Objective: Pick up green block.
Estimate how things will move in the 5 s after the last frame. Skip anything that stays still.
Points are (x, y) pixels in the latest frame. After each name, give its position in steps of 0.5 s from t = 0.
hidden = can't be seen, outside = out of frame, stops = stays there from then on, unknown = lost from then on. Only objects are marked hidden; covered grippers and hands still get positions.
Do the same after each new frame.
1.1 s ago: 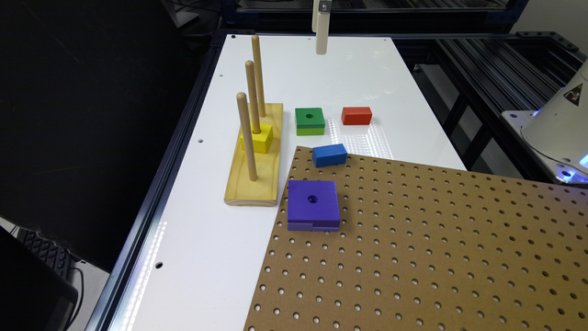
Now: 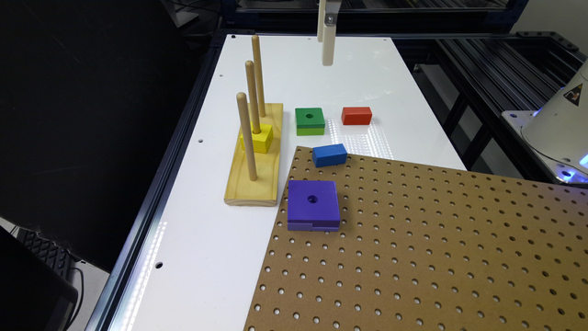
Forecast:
gripper: (272, 91) (272, 88) (275, 96) (277, 99) (276, 100) (275, 97) (277, 93) (279, 98) (281, 102) stops

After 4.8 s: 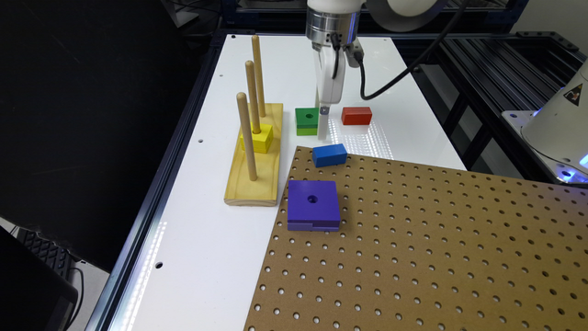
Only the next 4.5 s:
green block: (310, 121) (310, 121) (310, 121) (310, 121) (310, 121) (310, 122) (310, 123) (311, 122) (311, 109) (314, 85)
gripper: (282, 104) (282, 105) (283, 108) (283, 113) (285, 118) (286, 118) (287, 122) (285, 121) (284, 119) (282, 116)

